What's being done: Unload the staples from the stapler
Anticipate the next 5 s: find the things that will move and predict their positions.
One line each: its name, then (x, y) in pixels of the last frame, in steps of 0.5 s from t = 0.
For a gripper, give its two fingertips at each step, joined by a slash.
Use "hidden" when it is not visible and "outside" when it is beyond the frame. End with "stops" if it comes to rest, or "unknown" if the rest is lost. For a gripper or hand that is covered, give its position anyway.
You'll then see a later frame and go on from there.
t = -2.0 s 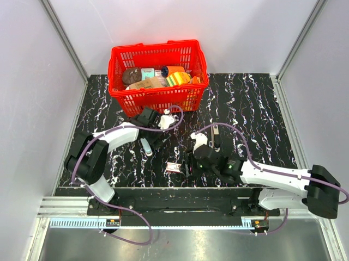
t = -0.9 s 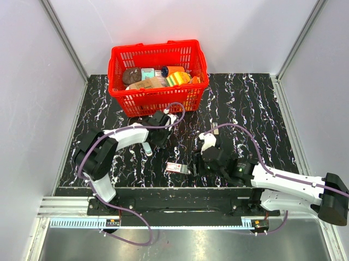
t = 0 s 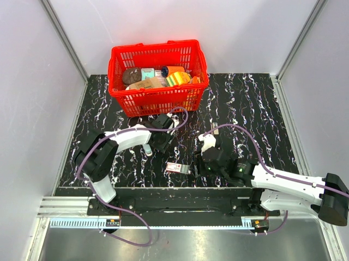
silver staple strip: hidden hidden (165, 149) (165, 149) (165, 149) (165, 149) (165, 149) (165, 149) (169, 128) (172, 109) (172, 110)
left gripper: (164, 153)/(170, 144) (168, 153)/(174, 145) (168, 152)/(174, 144) (166, 150)/(171, 144) (166, 151)/(171, 145) (165, 151)/(170, 146) (165, 150)/(168, 147) (165, 149)/(166, 147) (167, 129)/(170, 127) (172, 108)/(174, 106) (173, 109)/(174, 107)
right gripper: (193, 176)/(190, 165) (194, 176)/(191, 165) (194, 176)/(191, 165) (195, 176)/(193, 166) (196, 176)/(193, 166) (196, 176)/(194, 166) (198, 177)/(195, 166) (199, 177)/(196, 166) (195, 168)/(192, 157) (176, 143)/(172, 138) (172, 129)/(170, 124)

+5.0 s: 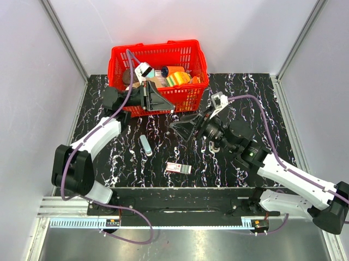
silver staple strip: (172, 110) (172, 111) (172, 111) (171, 111) (171, 111) (170, 111) (170, 112) (172, 113) (179, 121) (184, 141) (189, 160)
left gripper: (173, 109)/(174, 107) (172, 111)/(173, 109) (172, 111)/(173, 109) (172, 111)/(173, 109) (171, 111)/(173, 109) (171, 111)/(173, 108) (170, 111)/(173, 108) (170, 111)/(172, 108) (169, 116)/(172, 113) (172, 132)/(175, 129) (174, 148)/(179, 145)
right gripper: (172, 129)/(170, 125) (170, 118)/(167, 113) (169, 116)/(167, 113) (170, 115)/(168, 112) (169, 115)/(169, 112) (169, 115)/(169, 113) (169, 115)/(169, 113) (172, 117)/(172, 115) (178, 126)/(179, 123) (184, 145)/(184, 142) (189, 164)/(189, 161)

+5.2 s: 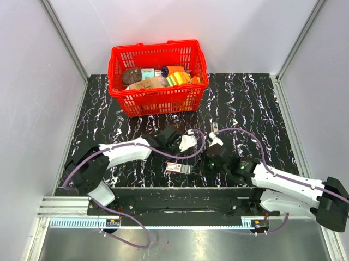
left gripper: (176, 156)/(181, 153) (175, 159)/(180, 156) (170, 163)/(174, 160) (161, 157)/(168, 152) (155, 147)/(165, 138) (154, 144)/(165, 133) (154, 144)/(165, 133) (153, 144)/(164, 133) (155, 144)/(165, 133) (159, 143)/(169, 132) (168, 139)/(177, 129)
right gripper: (192, 173)/(191, 170) (192, 173)/(192, 171) (191, 172)/(191, 170) (189, 171)/(188, 168) (187, 170)/(186, 167) (185, 170)/(184, 167) (184, 170)/(183, 167) (183, 171)/(183, 166) (184, 167)/(183, 161) (188, 161)/(186, 154) (193, 158)/(190, 151)

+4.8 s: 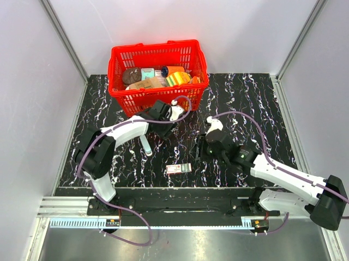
short silver staple piece: hidden hidden hidden hidden hidden hidden (176, 122) (182, 115) stops
left gripper: (165, 140)/(174, 130) (170, 139)/(179, 129) (170, 138)/(177, 129) (170, 137)/(175, 130) (169, 136)/(172, 133) (168, 134)/(171, 132) (175, 121)/(177, 119) (182, 114)/(184, 112) stops
right gripper: (193, 158)/(190, 151) (193, 158)/(190, 151) (193, 158)/(191, 152) (194, 158)/(191, 153) (195, 158)/(192, 152) (195, 157)/(193, 151) (189, 152)/(186, 147) (180, 137)/(178, 132) (179, 130)/(177, 126) (180, 124)/(178, 120) (180, 121)/(178, 117)

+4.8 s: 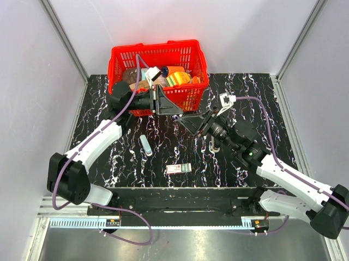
short silver staple piece: (181, 115) (181, 115) (181, 116) (182, 116) (183, 132) (194, 151) hidden hidden hidden hidden (200, 157)
left gripper: (182, 114)/(183, 112) (181, 115)/(183, 112) (181, 115)/(183, 113) (178, 114)/(181, 110) (174, 111)/(177, 108) (170, 120)/(173, 117) (165, 128)/(169, 126) (164, 130)/(168, 128) (164, 131)/(168, 129) (164, 132)/(168, 129) (167, 138)/(174, 134)
right gripper: (180, 122)/(178, 117) (179, 120)/(178, 116) (179, 118)/(178, 116) (180, 119)/(181, 116) (183, 133)/(183, 130) (193, 153)/(192, 150) (198, 159)/(196, 157) (200, 158)/(197, 157) (197, 161)/(194, 161) (197, 161)/(192, 161) (206, 157)/(201, 154)

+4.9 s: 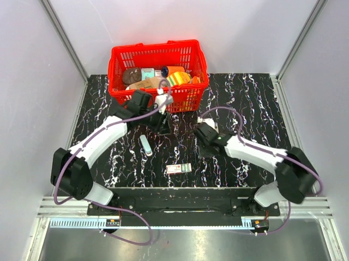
short silver staple piece: (200, 157) (200, 157) (200, 157) (200, 157) (200, 157) (200, 157) (200, 157) (200, 157) hidden hidden (194, 129)
left gripper: (164, 135)/(171, 132) (185, 153)/(195, 148) (191, 156)/(203, 151) (196, 158)/(209, 154) (198, 154)/(210, 150) (198, 153)/(210, 150) (196, 156)/(207, 154) (197, 156)/(205, 154) (198, 156)/(203, 154) (198, 156)/(201, 154) (195, 141)/(198, 140)
right gripper: (204, 158)/(199, 156) (217, 151)/(214, 141) (227, 149)/(223, 139) (233, 148)/(229, 137) (232, 147)/(228, 136) (231, 146)/(227, 134) (232, 146)/(227, 134) (232, 146)/(228, 134) (232, 145)/(228, 133) (231, 145)/(227, 133) (233, 143)/(228, 131)

